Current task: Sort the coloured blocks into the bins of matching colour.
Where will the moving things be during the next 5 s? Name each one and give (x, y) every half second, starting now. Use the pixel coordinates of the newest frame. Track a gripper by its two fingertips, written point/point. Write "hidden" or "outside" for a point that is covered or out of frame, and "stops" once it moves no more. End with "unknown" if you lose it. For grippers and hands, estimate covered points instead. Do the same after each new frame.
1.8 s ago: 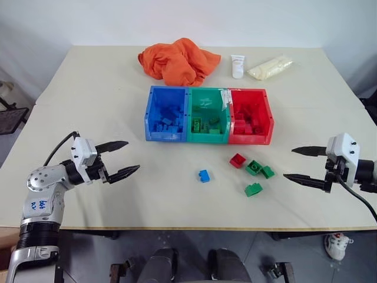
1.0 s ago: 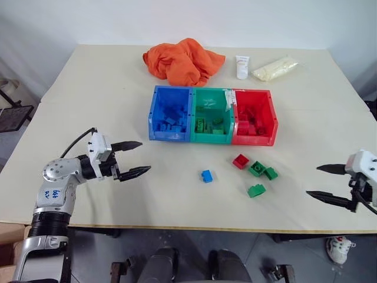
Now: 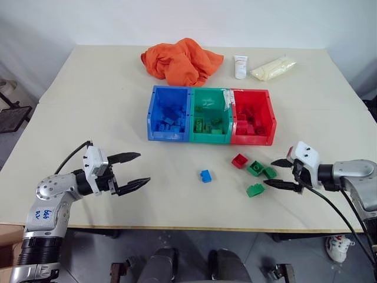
small green block: (269, 173) (259, 138) (224, 117) (210, 116) (215, 119) (216, 119) (216, 119) (214, 119) (211, 119) (212, 119) (214, 119)
long green block: (255, 190) (253, 189) (253, 189) (254, 189) (254, 189) (254, 188) (253, 187) (238, 162) (216, 123) (209, 106) (211, 106)
left gripper: (141, 154)/(151, 178) (143, 150)/(153, 173) (143, 146)/(155, 169) (144, 143)/(155, 165) (143, 143)/(154, 165) (142, 144)/(153, 167) (140, 147)/(152, 169) (141, 146)/(153, 168) (142, 142)/(156, 165) (145, 140)/(158, 162) (146, 140)/(158, 162)
right gripper: (270, 164)/(263, 181) (260, 133)/(254, 145) (227, 110)/(220, 122) (225, 110)/(218, 132) (259, 147)/(255, 175) (265, 178)/(265, 205) (254, 179)/(252, 195) (236, 154)/(232, 170) (214, 112)/(206, 134) (230, 115)/(222, 141) (284, 148)/(275, 173)

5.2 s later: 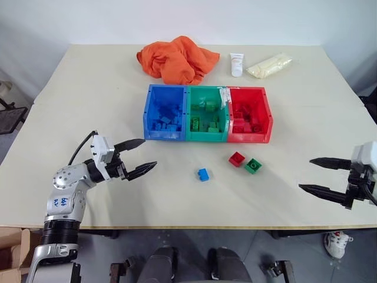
square green block: (253, 166) (255, 167) (255, 165) (246, 133) (208, 104) (209, 110) stops
red block: (237, 159) (238, 160) (239, 160) (234, 159) (234, 159) (236, 159) (235, 159) (235, 159) (235, 159) (239, 137) (241, 106)
right gripper: (309, 161)/(298, 185) (270, 156)/(259, 176) (257, 156)/(248, 169) (246, 128)/(238, 139) (211, 93)/(197, 109) (237, 125)/(228, 148) (252, 142)/(244, 164) (244, 147)/(235, 165) (236, 152)/(227, 166) (243, 133)/(231, 142) (244, 90)/(229, 106)

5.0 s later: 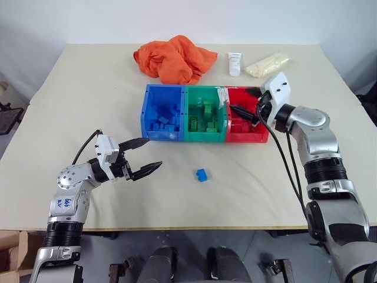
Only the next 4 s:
red block: (241, 106) (243, 108) (240, 108) (247, 109) stops
blue block: (201, 175) (203, 175) (200, 175) (206, 175) (206, 175) (206, 175) (197, 162) (184, 141) (170, 120)
left gripper: (150, 139)/(163, 162) (150, 140)/(163, 163) (115, 166)/(128, 189) (127, 170)/(138, 196) (169, 165)/(178, 189) (202, 165)/(207, 186) (199, 150)/(206, 166) (183, 120)/(195, 138) (166, 90)/(185, 110)
right gripper: (244, 90)/(229, 106) (254, 111)/(242, 137) (285, 151)/(283, 177) (277, 145)/(276, 172) (281, 147)/(278, 175) (288, 150)/(281, 179) (287, 151)/(281, 181) (282, 148)/(276, 178) (278, 146)/(272, 175)

